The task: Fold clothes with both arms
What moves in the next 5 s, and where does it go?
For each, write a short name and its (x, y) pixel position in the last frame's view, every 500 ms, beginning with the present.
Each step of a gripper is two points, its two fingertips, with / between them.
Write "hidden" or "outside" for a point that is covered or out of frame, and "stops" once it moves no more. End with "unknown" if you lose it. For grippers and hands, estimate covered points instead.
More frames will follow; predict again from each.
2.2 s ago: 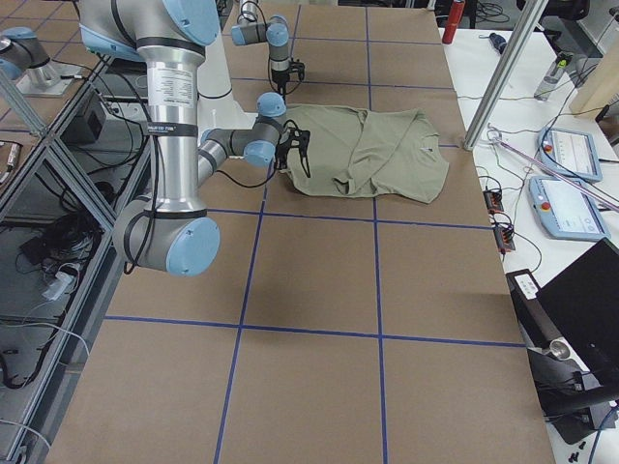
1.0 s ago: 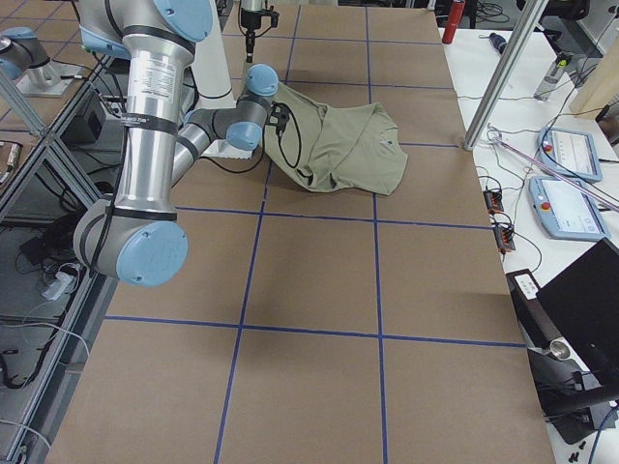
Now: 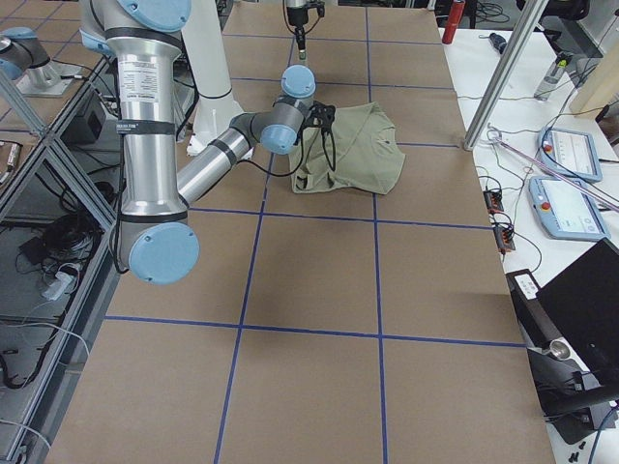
olive green shirt: (343, 147) (347, 145) (351, 144) (353, 143) stops
robot's left gripper: (303, 60)/(303, 60) (331, 64)/(331, 64) (352, 70)/(352, 70) (361, 78)/(361, 79) (365, 84)/(365, 84) (370, 88)/(370, 89) (374, 92)/(374, 92) (374, 91)/(376, 93) (372, 82)/(377, 91) stops
robot's right gripper: (298, 136)/(298, 137) (328, 139)/(327, 140) (354, 148)/(354, 149) (373, 158)/(373, 158) (382, 171)/(382, 171) (389, 168)/(389, 169) (388, 169)/(388, 169) (389, 169)/(388, 171) (382, 164)/(380, 181) (334, 171)/(331, 191) (319, 176)/(317, 194)

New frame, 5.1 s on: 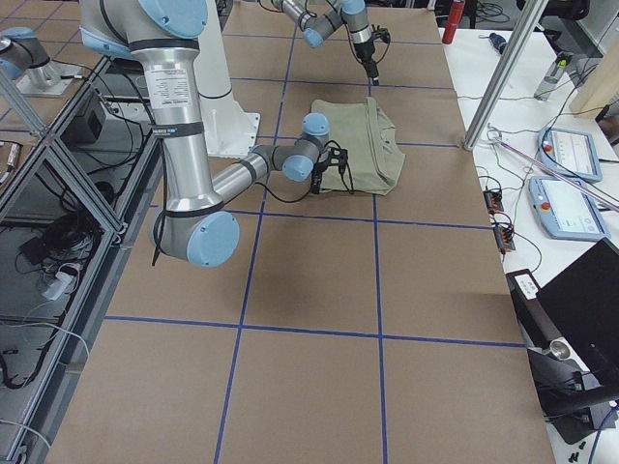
olive green shirt: (356, 147) (356, 147) (355, 147) (346, 152) (321, 170) (303, 182) (299, 184) (295, 186) stops
robot's left gripper: (371, 79)/(376, 86) (370, 79)/(376, 87) (369, 79)/(375, 87) (369, 78)/(375, 86) (369, 78)/(375, 85) (367, 78)/(372, 85) (361, 81)/(365, 88) (334, 99)/(337, 106) (304, 114)/(311, 121) (297, 119)/(305, 128) (295, 125)/(303, 133)
robot's right gripper: (319, 177)/(317, 194) (319, 183)/(318, 191) (318, 186)/(318, 186) (303, 184)/(303, 184) (263, 194)/(263, 194) (232, 195)/(232, 195) (227, 182)/(224, 191) (265, 168)/(256, 189) (312, 152)/(303, 176) (320, 150)/(311, 174) (322, 151)/(312, 174)

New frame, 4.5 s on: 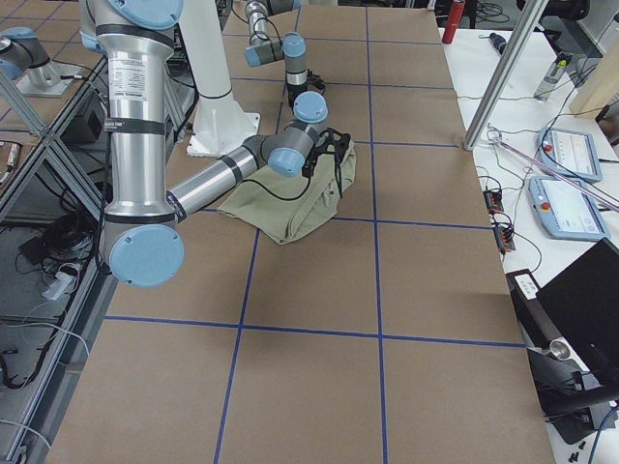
olive green shirt: (293, 187) (293, 187) (293, 187) (293, 187) (314, 172) (336, 158) (346, 154) (354, 153) (359, 152) stops
robot's left gripper: (297, 120)/(305, 128) (295, 125)/(303, 133) (297, 131)/(299, 133) (305, 129)/(305, 129) (335, 116)/(336, 117) (366, 107)/(366, 107) (403, 114)/(403, 115) (416, 117)/(418, 118) (418, 104)/(426, 109) (397, 84)/(403, 90) (378, 70)/(382, 75)
robot's right gripper: (320, 150)/(311, 174) (322, 151)/(313, 174) (322, 150)/(313, 174) (324, 151)/(314, 175) (326, 151)/(316, 175) (328, 147)/(319, 171) (329, 146)/(320, 171) (330, 146)/(321, 170) (332, 148)/(324, 171) (330, 144)/(326, 164) (325, 141)/(325, 156)

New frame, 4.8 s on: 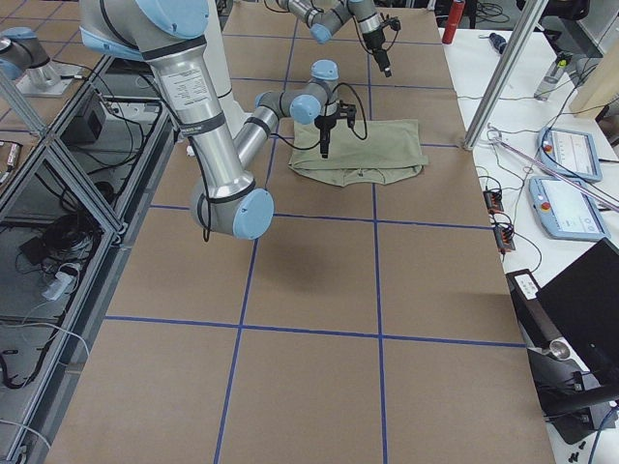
robot's left gripper: (383, 73)/(388, 78) (374, 70)/(379, 75) (372, 73)/(376, 78) (371, 74)/(376, 79) (371, 74)/(375, 79) (368, 78)/(373, 83) (365, 80)/(370, 85) stops
robot's right gripper: (326, 140)/(325, 157) (320, 145)/(323, 159) (313, 153)/(316, 166) (308, 159)/(312, 171) (306, 164)/(310, 176) (309, 171)/(313, 183) (308, 180)/(312, 193) (326, 160)/(331, 173) (347, 150)/(352, 163) (352, 154)/(358, 167) (351, 163)/(357, 175)

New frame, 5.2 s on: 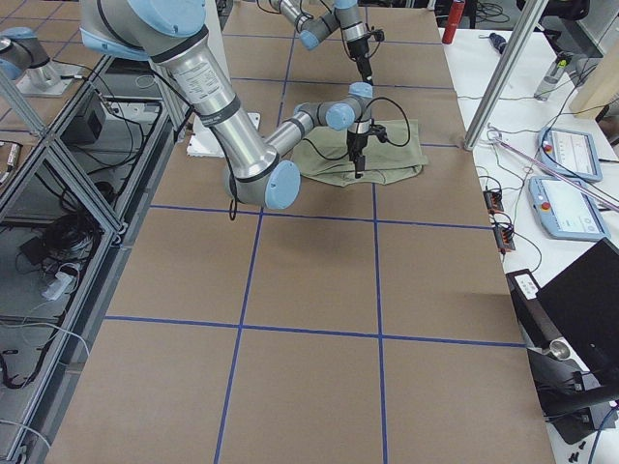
robot's right gripper: (352, 166)/(357, 178) (359, 179)/(366, 193) (367, 172)/(374, 186) (379, 158)/(387, 171) (385, 161)/(393, 174) (387, 167)/(394, 180) (397, 179)/(405, 192) (403, 178)/(412, 191) (408, 156)/(418, 168) (406, 162)/(416, 174) (409, 168)/(419, 180)

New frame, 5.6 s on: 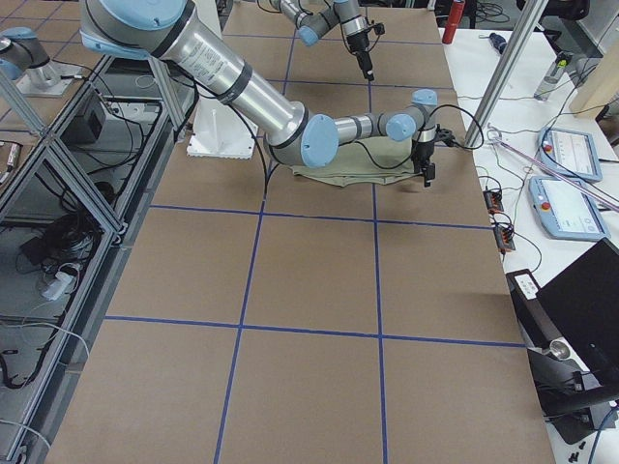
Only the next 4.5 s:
robot's left gripper: (368, 80)/(372, 82) (362, 84)/(366, 86) (335, 96)/(342, 99) (309, 107)/(317, 114) (291, 117)/(299, 125) (290, 119)/(299, 128) (295, 120)/(303, 129) (296, 122)/(303, 128) stops
robot's right gripper: (417, 174)/(426, 186) (413, 160)/(423, 173) (388, 159)/(396, 175) (364, 164)/(369, 182) (357, 166)/(361, 185) stops

